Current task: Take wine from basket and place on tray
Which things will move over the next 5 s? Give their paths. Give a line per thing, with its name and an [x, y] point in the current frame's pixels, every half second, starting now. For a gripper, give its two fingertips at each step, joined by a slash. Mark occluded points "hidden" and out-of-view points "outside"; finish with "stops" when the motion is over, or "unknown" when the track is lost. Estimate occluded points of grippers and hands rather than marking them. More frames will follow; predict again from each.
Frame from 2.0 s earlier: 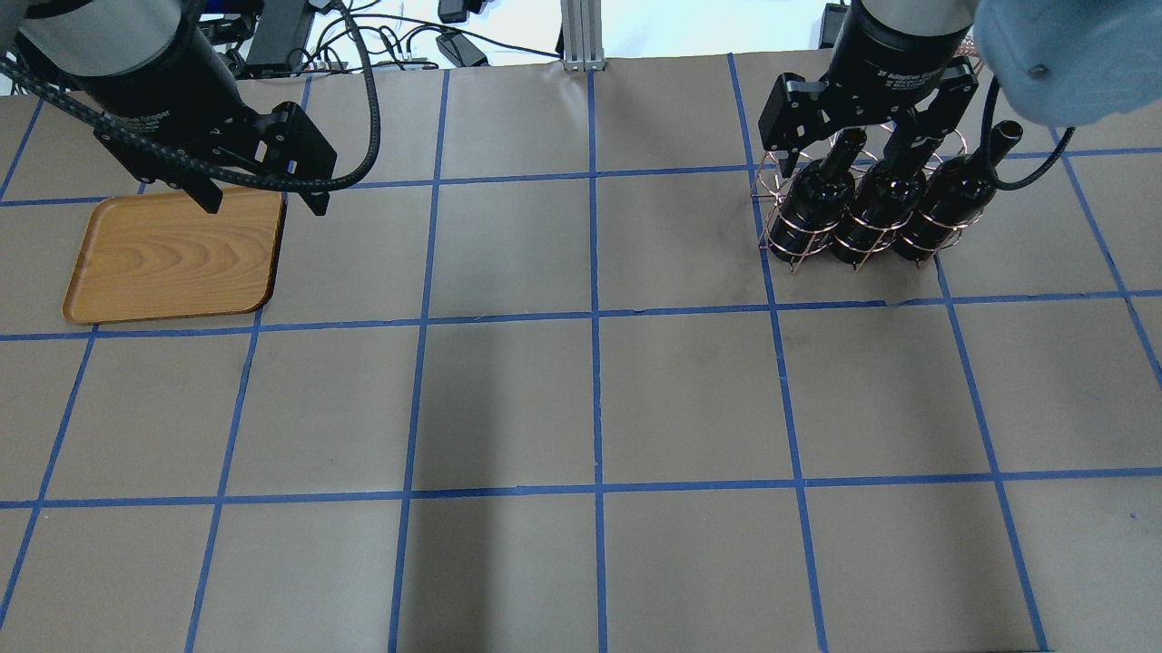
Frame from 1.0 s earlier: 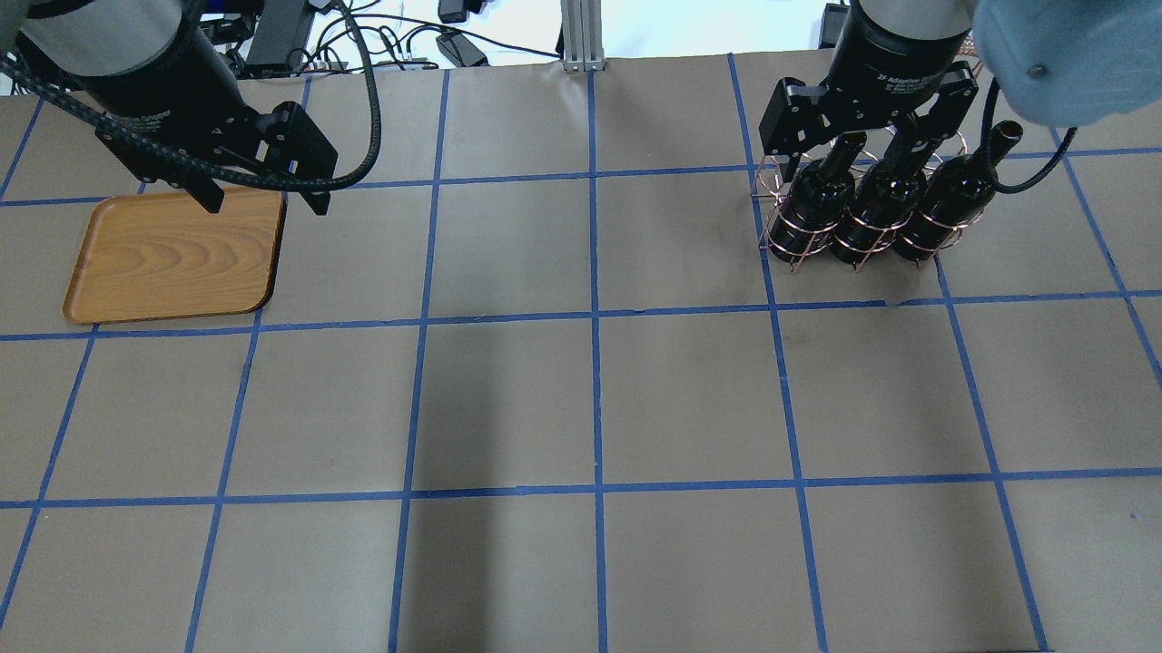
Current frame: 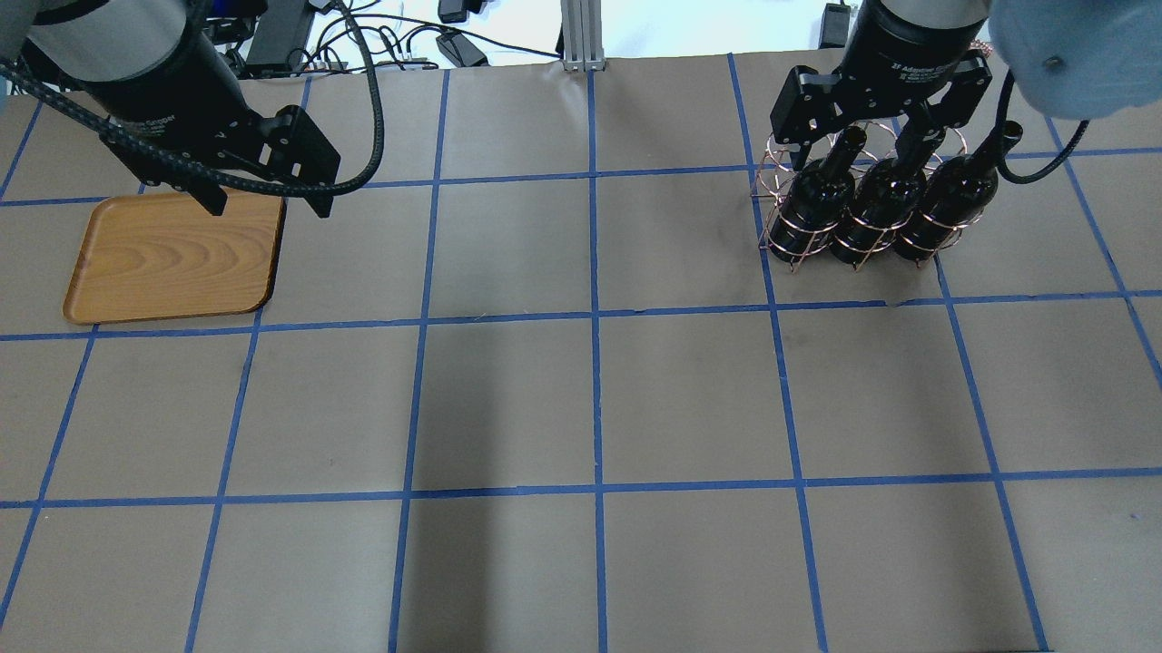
robot's right gripper: [807, 155]/[905, 146] [878, 120]/[971, 96] [908, 117]/[985, 90] [896, 145]/[959, 122] [893, 153]/[954, 136] [900, 160]/[959, 148] [898, 169]/[954, 159] [901, 167]/[942, 160] [897, 157]/[937, 150] stops

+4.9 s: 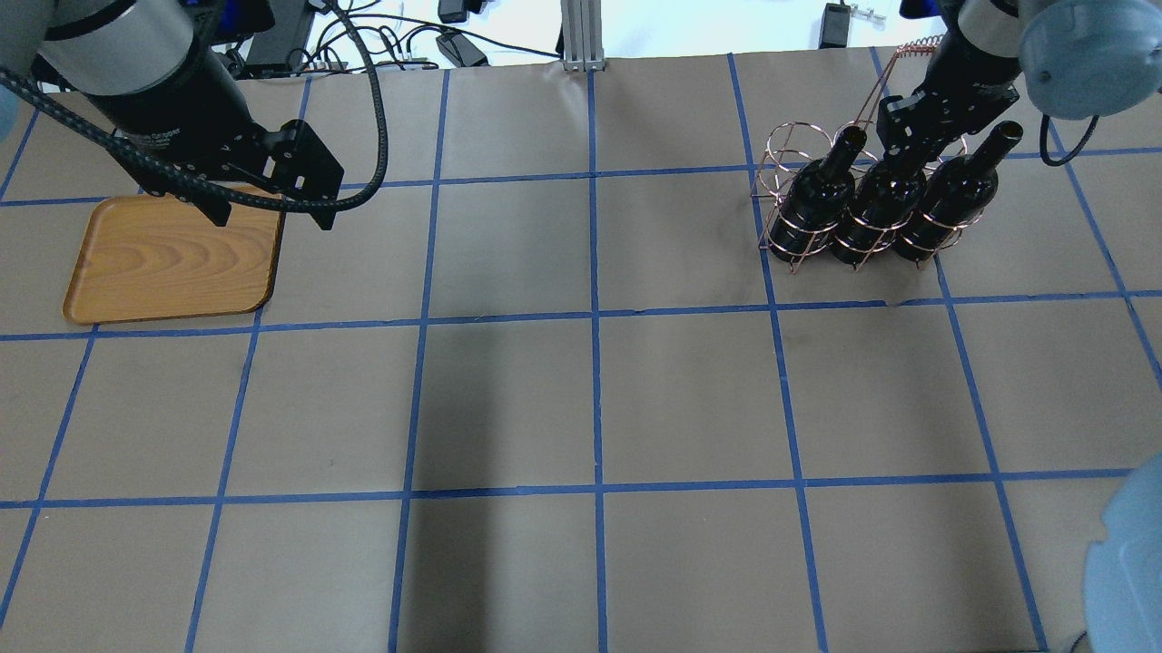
dark wine bottle: [884, 198] [884, 198] [892, 184] [901, 169] [898, 173] [890, 187] [861, 203] [714, 230] [592, 267] [525, 303] [516, 322]
robot's right gripper: [891, 158]/[928, 152] [897, 158]/[923, 153] [901, 152]/[926, 147] [919, 124]/[946, 118] [931, 122]/[961, 115] [951, 135]/[982, 127] [878, 155]/[912, 150] [695, 188]/[727, 188] [556, 238]/[585, 241] [504, 274]/[531, 278] [490, 300]/[517, 304]

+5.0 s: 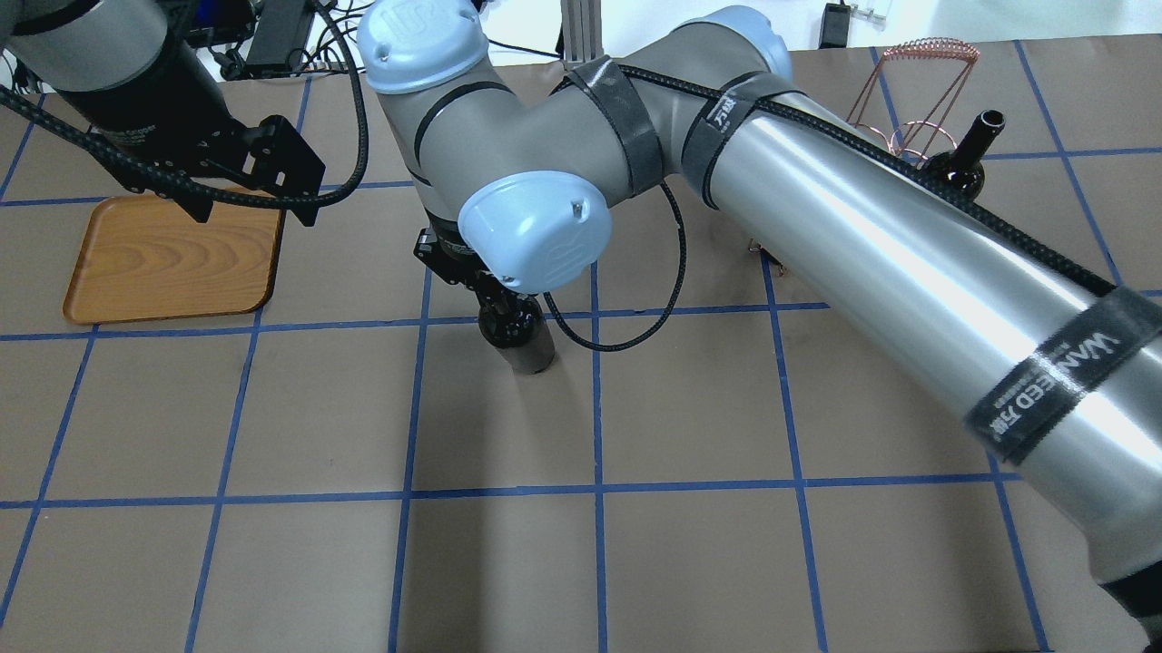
robot's left gripper: [210, 214]/[307, 216] [206, 213]/[304, 217] [207, 214]/[305, 218] [236, 223]/[333, 221] [350, 226]/[443, 222] [427, 246]/[515, 243] [446, 260]/[529, 256] [451, 274]/[530, 270] [467, 276]/[527, 273] stops
robot's right gripper: [490, 300]/[517, 304] [481, 291]/[523, 298] [497, 229]/[583, 243] [659, 147]/[752, 143] [735, 124]/[829, 118] [747, 146]/[840, 134] [742, 165]/[836, 162] [739, 170]/[833, 174] stops

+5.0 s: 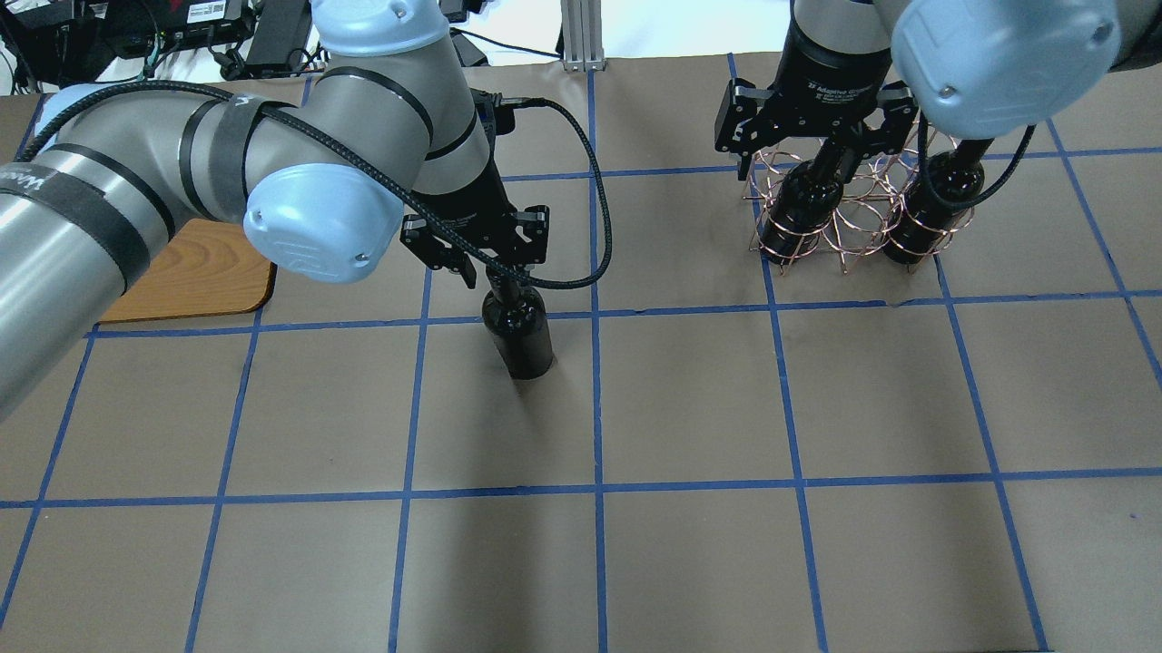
dark wine bottle: [517, 321] [517, 321] [512, 321] [433, 285] [354, 249] [225, 225] [156, 215] [168, 210] stops
robot's left gripper: [474, 279]/[523, 276] [474, 283]/[522, 280] [485, 285]/[512, 282] [469, 263]/[498, 260] [334, 177]/[363, 176] [134, 170]/[162, 171] [81, 163]/[107, 164] [101, 163]/[124, 164] [100, 168]/[125, 169] [61, 160]/[125, 160] [62, 136]/[140, 139]
robot's right gripper: [745, 172]/[840, 175] [745, 172]/[840, 175] [745, 170]/[839, 173] [744, 169]/[839, 172] [755, 170]/[849, 175] [762, 175]/[856, 180] [779, 173]/[875, 175] [780, 173]/[876, 174] [779, 172]/[875, 173] [775, 178]/[871, 179] [773, 180]/[869, 180]

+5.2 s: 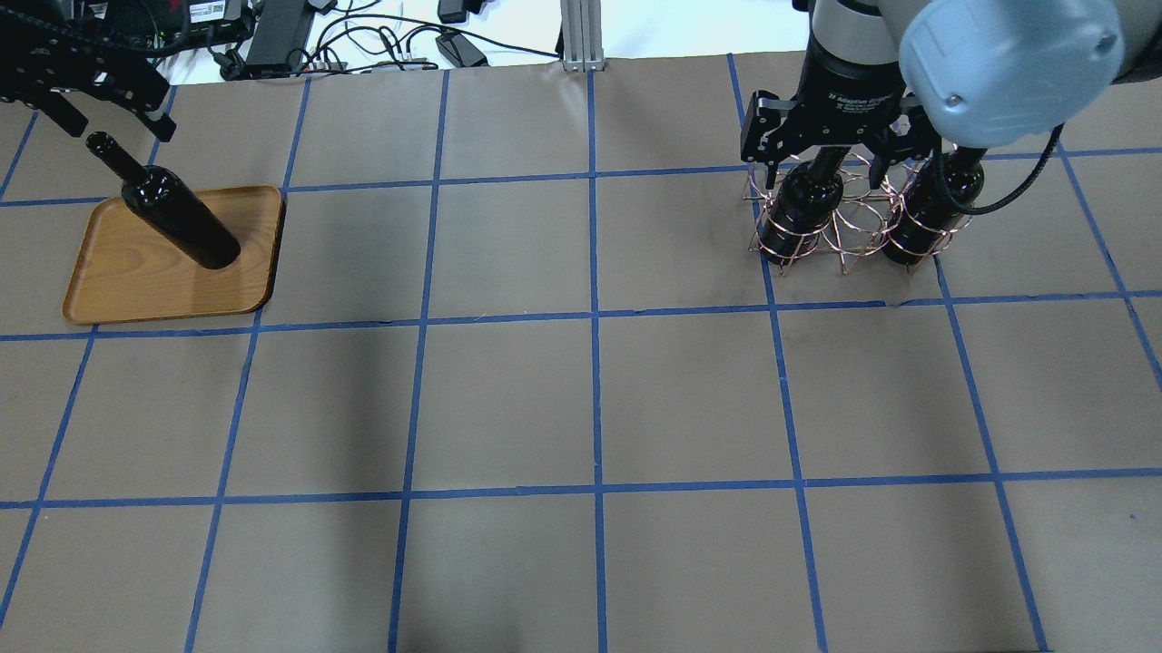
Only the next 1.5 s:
robot's left gripper: [87, 130]/[170, 133] [208, 154]/[302, 155] [242, 179]/[338, 180] [244, 168]/[340, 170]
robot's right gripper: [773, 180]/[869, 180] [740, 179]/[833, 186] [740, 186]/[833, 193] [742, 191]/[835, 198]

